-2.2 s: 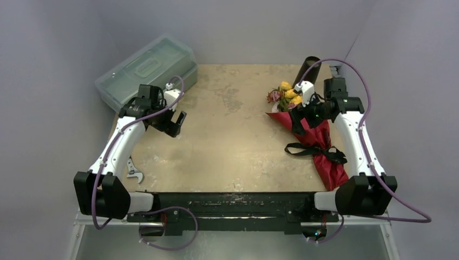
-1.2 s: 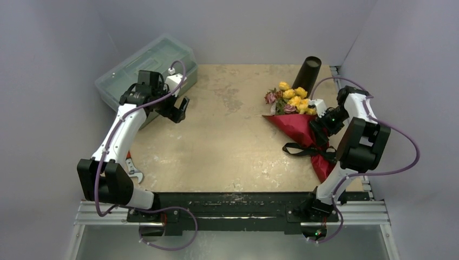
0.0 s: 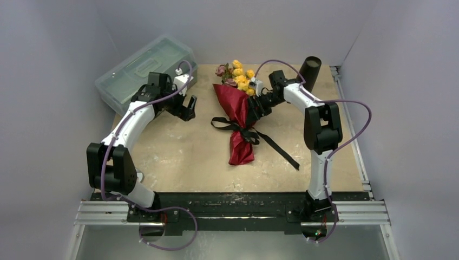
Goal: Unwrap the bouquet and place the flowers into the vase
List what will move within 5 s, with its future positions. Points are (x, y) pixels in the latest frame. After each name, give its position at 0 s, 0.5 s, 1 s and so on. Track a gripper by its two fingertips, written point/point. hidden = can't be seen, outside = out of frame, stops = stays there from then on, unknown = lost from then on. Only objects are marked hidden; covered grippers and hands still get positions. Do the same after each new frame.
robot's left gripper: (179, 106)/(195, 116) (207, 104)/(215, 121) (227, 121)/(228, 142) (227, 117)/(229, 138) (227, 117)/(230, 138) (227, 117)/(231, 137) (227, 118)/(231, 138) (228, 118)/(231, 135) (234, 114)/(238, 126) (241, 110)/(242, 111) (238, 93)/(239, 94)
robot's right gripper: (246, 123)/(254, 119) (265, 121)/(272, 118) (256, 130)/(260, 128) (253, 133)/(256, 133) (250, 134)/(255, 133) (249, 136)/(251, 135) (246, 127)/(247, 127) (239, 118)/(239, 118) (237, 106)/(237, 105) (236, 103)/(236, 102) (242, 94)/(244, 90)

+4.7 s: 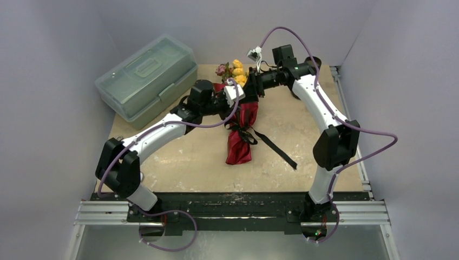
black ribbon: (250, 131) (250, 129) (250, 128) (249, 126) (249, 125) (247, 117) (246, 103) (250, 108) (248, 121) (252, 123) (254, 124)
robot's left gripper: (241, 107)/(241, 108) (238, 84)/(238, 84) (239, 61)/(239, 62) (229, 60)/(229, 61) (229, 65)/(229, 65) (229, 72)/(229, 73) (228, 74)/(228, 74) (217, 69)/(218, 69) (188, 95)/(188, 95) (170, 124)/(171, 124) (163, 136)/(163, 136)
robot's right gripper: (236, 102)/(237, 98) (250, 89)/(253, 86) (251, 108)/(256, 105) (256, 125)/(262, 121) (249, 133)/(255, 129) (253, 120)/(253, 120) (271, 86)/(272, 86) (289, 80)/(289, 80) (304, 102)/(304, 102) (316, 112)/(316, 112) (321, 112)/(321, 112)

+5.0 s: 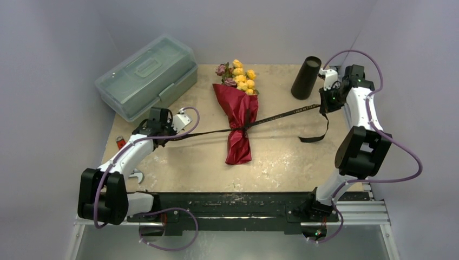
black ribbon: (254, 124) (253, 125) (252, 126) (251, 126) (250, 127) (249, 127) (249, 127) (246, 127) stops
robot's left gripper: (163, 136)/(163, 136) (168, 133)/(172, 138) (201, 116)/(203, 122) (236, 126)/(236, 129) (240, 122)/(240, 125) (240, 126)/(240, 128) (239, 128)/(239, 130) (238, 123)/(238, 124) (233, 119)/(234, 119) (235, 118)/(236, 123) (237, 119)/(237, 126)
robot's right gripper: (321, 112)/(321, 112) (316, 115)/(323, 113) (298, 119)/(306, 116) (260, 125)/(267, 124) (245, 130)/(253, 131) (240, 136)/(246, 136) (243, 136)/(244, 137) stops

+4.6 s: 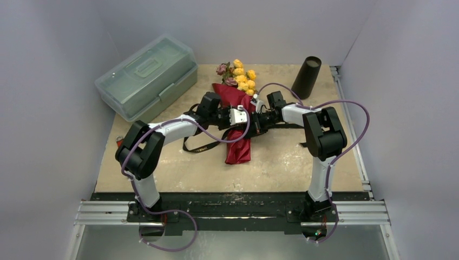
robot's left gripper: (236, 118)/(236, 124) (238, 120)/(238, 126) (240, 122)/(240, 123) (221, 113)/(222, 113) (225, 110)/(227, 117) (232, 121)/(231, 130) (236, 115)/(238, 122) (235, 120)/(237, 126) (231, 126)/(231, 126) (211, 106)/(211, 106) (215, 103)/(220, 115)

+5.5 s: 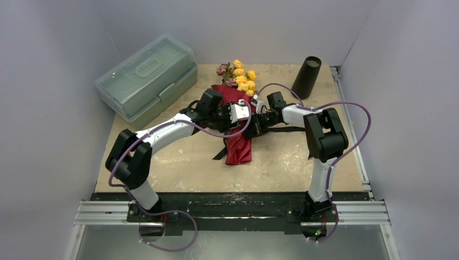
robot's left gripper: (234, 117)/(235, 126) (229, 118)/(229, 119) (230, 117)/(233, 126) (230, 122)/(230, 123) (201, 108)/(202, 108) (216, 113)/(219, 125) (227, 121)/(227, 128) (225, 115)/(225, 115) (190, 98)/(190, 99) (169, 119)/(170, 119) (168, 129)/(168, 129)
robot's right gripper: (246, 138)/(246, 138) (246, 138)/(246, 138) (246, 138)/(246, 138) (246, 138)/(246, 138) (246, 138)/(246, 138) (246, 138)/(246, 138) (246, 138)/(246, 138) (246, 138)/(246, 138) (246, 138)/(246, 138) (250, 139)/(254, 139) (265, 129)/(273, 127)

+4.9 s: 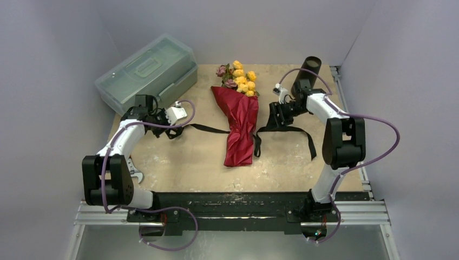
black ribbon: (247, 134) (245, 134) (245, 134) (246, 134) (250, 130) (269, 115) (288, 107) (279, 118) (269, 129) stops
robot's left gripper: (168, 129)/(168, 129) (168, 121)/(174, 134) (191, 114)/(195, 128) (208, 108)/(213, 123) (228, 108)/(231, 122) (228, 104)/(233, 118) (226, 105)/(231, 118) (226, 105)/(231, 118) (226, 108)/(231, 121) (224, 111)/(229, 124) (223, 113)/(228, 126)
robot's right gripper: (265, 130)/(273, 128) (266, 129)/(274, 127) (298, 127)/(309, 123) (302, 134)/(306, 133) (330, 89)/(330, 89) (385, 24)/(385, 24) (408, 14)/(409, 14) (341, 113)/(344, 111) (302, 125)/(312, 113) (281, 123)/(288, 112) (276, 130)/(280, 122)

